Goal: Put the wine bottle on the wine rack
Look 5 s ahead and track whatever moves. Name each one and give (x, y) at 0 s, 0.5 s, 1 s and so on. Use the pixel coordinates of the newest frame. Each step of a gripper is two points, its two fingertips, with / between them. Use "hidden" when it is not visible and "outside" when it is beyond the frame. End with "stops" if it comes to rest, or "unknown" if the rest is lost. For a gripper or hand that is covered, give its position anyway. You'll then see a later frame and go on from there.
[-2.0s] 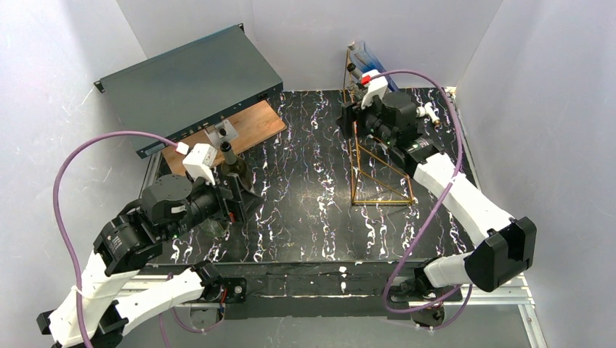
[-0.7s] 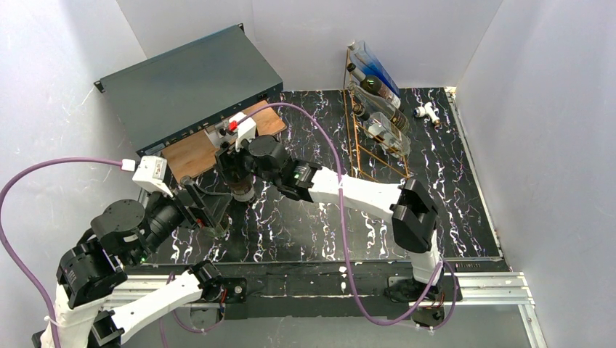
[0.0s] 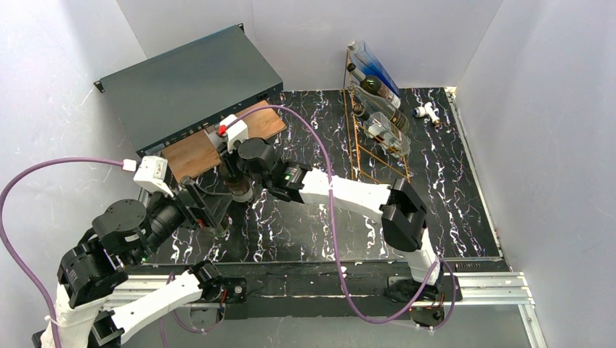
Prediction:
dark wine bottle: (237, 176) (246, 179) (265, 155) (292, 127) (324, 107) (371, 111) hidden hidden hidden hidden (394, 149)
robot's left gripper: (204, 190)/(232, 195) (206, 191)/(234, 196) (209, 192)/(237, 196) (213, 192)/(241, 196) (216, 191)/(244, 196) (219, 190)/(247, 195) stops
robot's right gripper: (220, 156)/(229, 150) (232, 157)/(241, 151) (254, 132)/(265, 126) (284, 104)/(296, 98) (322, 72)/(335, 67) (383, 61)/(398, 60) (405, 87)/(418, 86) (406, 107)/(419, 105) (398, 117)/(410, 114) (393, 120)/(404, 116) (385, 120)/(395, 116)

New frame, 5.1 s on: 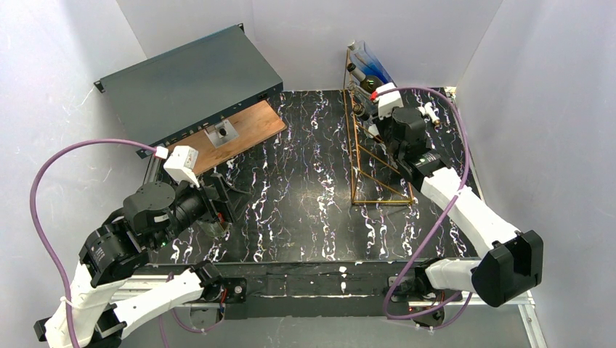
robot's left gripper: (224, 189)/(252, 195) (224, 189)/(252, 195) (224, 190)/(252, 196) (225, 190)/(253, 196) (225, 190)/(253, 196) (225, 190)/(253, 196) (225, 190)/(253, 196) (218, 185)/(246, 192) (186, 182)/(215, 189) (174, 191)/(203, 198) (168, 202)/(195, 207)
robot's right gripper: (385, 120)/(396, 115) (381, 128)/(391, 123) (378, 130)/(388, 124) (375, 132)/(385, 126) (367, 135)/(377, 127) (358, 139)/(371, 130) (354, 133)/(369, 124) (329, 133)/(344, 122) (252, 158)/(266, 141) (204, 195)/(219, 171) (184, 201)/(200, 177)

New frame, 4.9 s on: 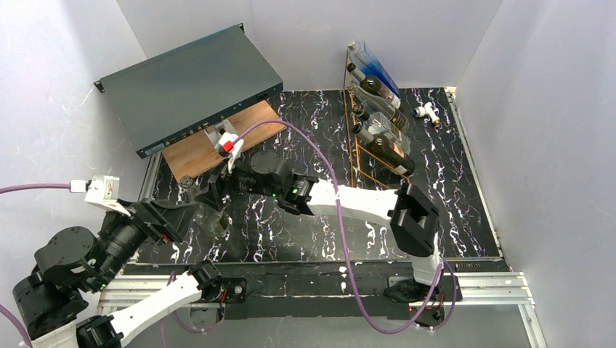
clear glass bottle: (207, 211) (207, 211) (207, 211) (213, 210) (235, 193) (268, 157) (297, 145) (348, 138) (398, 140) (392, 157) (392, 165)
robot's left gripper: (171, 198)/(199, 203) (168, 203)/(195, 207) (168, 204)/(195, 208) (170, 203)/(198, 207) (174, 202)/(202, 206) (185, 198)/(213, 202) (196, 195)/(224, 200) (205, 191)/(233, 196) (208, 189)/(236, 195) (215, 187)/(243, 193) (215, 187)/(242, 194)
robot's right gripper: (193, 196)/(209, 172) (178, 200)/(195, 177) (184, 193)/(193, 182) (189, 193)/(198, 182) (227, 163)/(236, 154) (261, 129)/(273, 120) (297, 112)/(310, 104) (330, 107)/(345, 99) (378, 98)/(396, 91) (388, 114)/(405, 108) (385, 126)/(399, 121)

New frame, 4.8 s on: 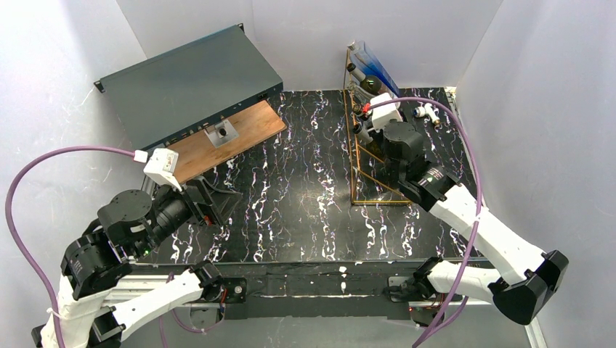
clear glass bottle: (391, 162) (393, 169) (394, 172) (394, 174) (393, 175) (391, 176) stops
robot's right gripper: (387, 129)/(401, 124) (390, 141)/(403, 136) (387, 146)/(400, 141) (385, 150)/(398, 144) (382, 152)/(393, 145) (373, 156)/(384, 148) (367, 158)/(376, 149) (366, 160)/(375, 150) (362, 163)/(371, 152) (359, 164)/(378, 144) (371, 147)/(400, 127)

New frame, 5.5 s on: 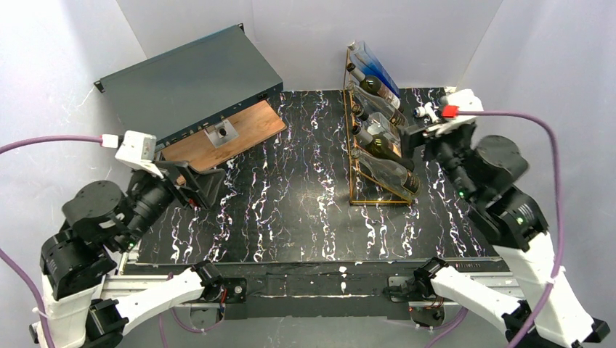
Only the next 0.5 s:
robot's left gripper: (190, 159)/(224, 169) (154, 139)/(194, 149)
robot's right gripper: (398, 125)/(437, 111) (437, 107)/(483, 102)

